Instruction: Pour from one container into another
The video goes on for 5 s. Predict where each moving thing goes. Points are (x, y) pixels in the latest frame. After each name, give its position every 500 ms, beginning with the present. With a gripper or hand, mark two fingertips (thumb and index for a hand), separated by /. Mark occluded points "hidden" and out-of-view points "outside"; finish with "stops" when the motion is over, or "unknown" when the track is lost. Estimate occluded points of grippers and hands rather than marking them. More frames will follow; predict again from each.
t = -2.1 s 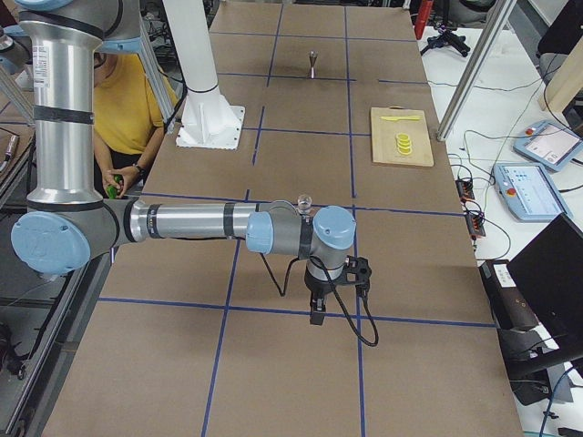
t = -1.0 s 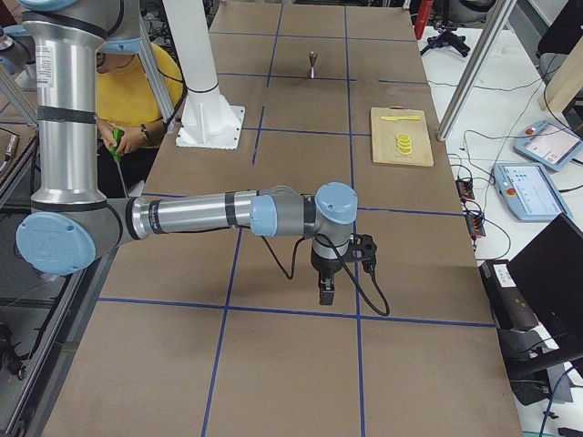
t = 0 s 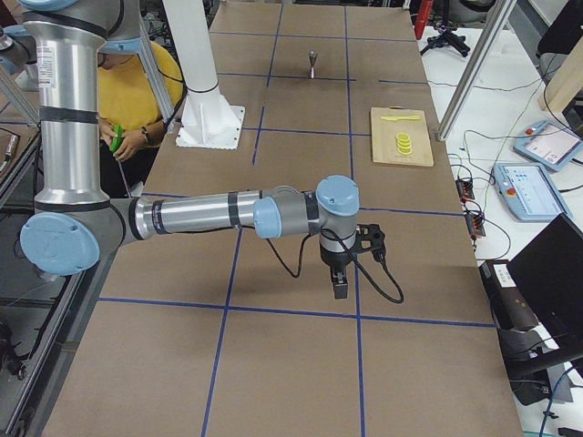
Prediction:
green-handled rod tool: (122, 170) (120, 170) (118, 170) (116, 172) (114, 175) stops
hand on the right: (119, 134)/(114, 154) (116, 134)/(110, 152) (114, 135)/(106, 150) (110, 133)/(102, 145) (105, 130)/(98, 139) stops
robot's left gripper: outside outside outside outside outside/(340, 0) (332, 14)/(333, 22) (325, 29)/(324, 38) (319, 44)/(317, 53) (315, 52)/(313, 62) stops

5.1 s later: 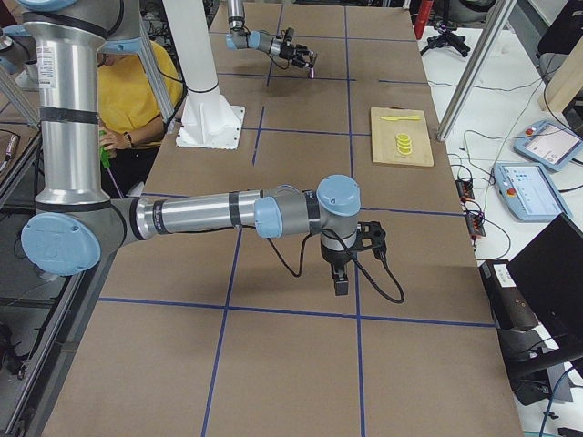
steel jigger: (312, 65) (312, 65) (312, 65) (312, 65) (312, 65) (312, 65) (312, 63) (312, 61) (311, 61) (306, 69) (302, 76)
hand on the left: outside (107, 107)/(100, 118) (129, 115)/(128, 125) (158, 124)/(163, 132) (157, 118)/(163, 126) (157, 113)/(163, 120) (156, 115)/(161, 122) (155, 117)/(160, 124) (154, 119)/(159, 125) (156, 117)/(161, 124) (158, 116)/(163, 123)
hand on the right: (104, 130)/(97, 139) (103, 132)/(97, 140) (101, 133)/(95, 141) (100, 134)/(94, 142) (99, 137)/(92, 145) stops
robot's left gripper: (314, 59)/(313, 69) (314, 63)/(313, 73) (315, 64)/(314, 73) (316, 66)/(315, 72) (316, 66)/(315, 72) (316, 67)/(315, 72) (315, 68)/(315, 72) (315, 68)/(315, 70) (316, 62)/(315, 64) (309, 70)/(307, 72) (305, 83)/(302, 84)

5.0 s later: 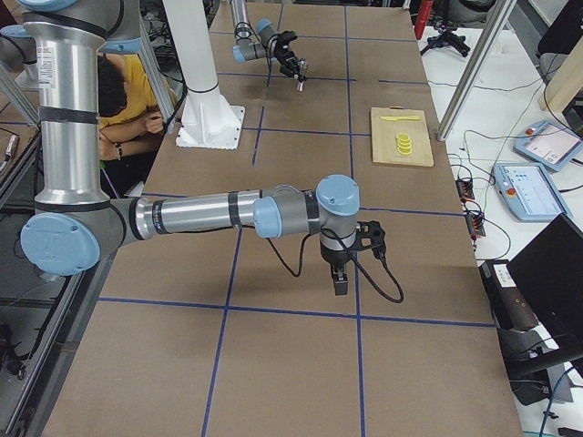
steel jigger: (302, 76) (311, 83) (321, 90) (325, 91) (327, 89) (329, 88) (328, 87) (326, 84) stops
robot's left gripper: (305, 83)/(302, 84) (313, 92)/(308, 93) (325, 100)/(320, 101) (329, 101)/(324, 102) (331, 99)/(326, 99) (332, 97)/(326, 98) (332, 97)/(327, 97) (328, 91)/(323, 92) stops
robot's right gripper: (334, 261)/(339, 292) (333, 262)/(338, 292) (336, 255)/(340, 285) (337, 215)/(337, 245) (319, 173)/(316, 199) (308, 165)/(303, 188) (301, 166)/(298, 187) (297, 164)/(294, 185) (299, 172)/(296, 192) (301, 187)/(299, 207) (301, 191)/(300, 210)

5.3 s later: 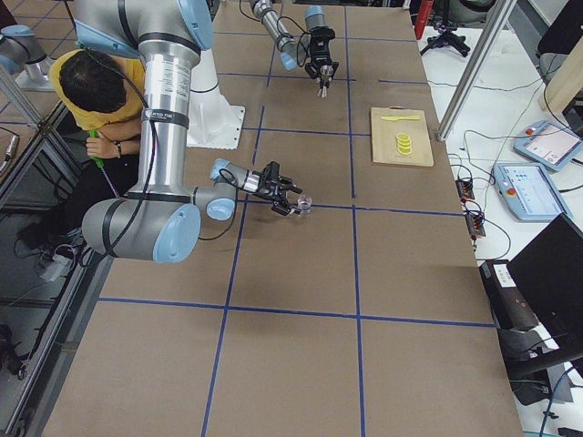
small clear glass cup: (304, 205) (304, 205) (304, 205) (304, 205) (305, 203) (307, 199) (309, 194) (315, 187) (321, 170) (328, 142) (335, 115)
robot's right gripper: (302, 194)/(301, 212) (303, 196)/(302, 214) (305, 197)/(304, 214) (307, 198)/(305, 215) (308, 200)/(307, 214) (309, 202)/(308, 212) (314, 193)/(313, 204) (321, 183)/(321, 193) (324, 163)/(326, 172) (329, 132)/(332, 141) (337, 113)/(341, 119)

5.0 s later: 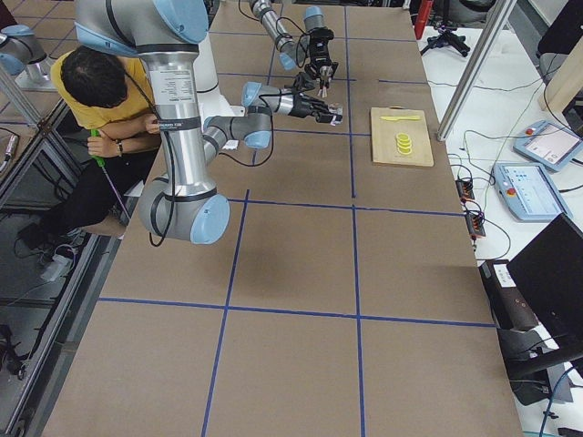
small clear glass cup: (335, 115) (338, 101) (340, 87) (338, 82) (335, 80) (332, 78) (331, 75) (330, 74) (329, 73) stops
robot's right gripper: (337, 113)/(342, 119) (341, 88)/(345, 92) (343, 83)/(347, 87) (341, 79)/(346, 81) (336, 79)/(341, 81) (333, 81)/(338, 82) (332, 77)/(337, 77) (329, 77)/(335, 76) (329, 77)/(334, 76) (328, 76)/(334, 74) (327, 73)/(332, 70)

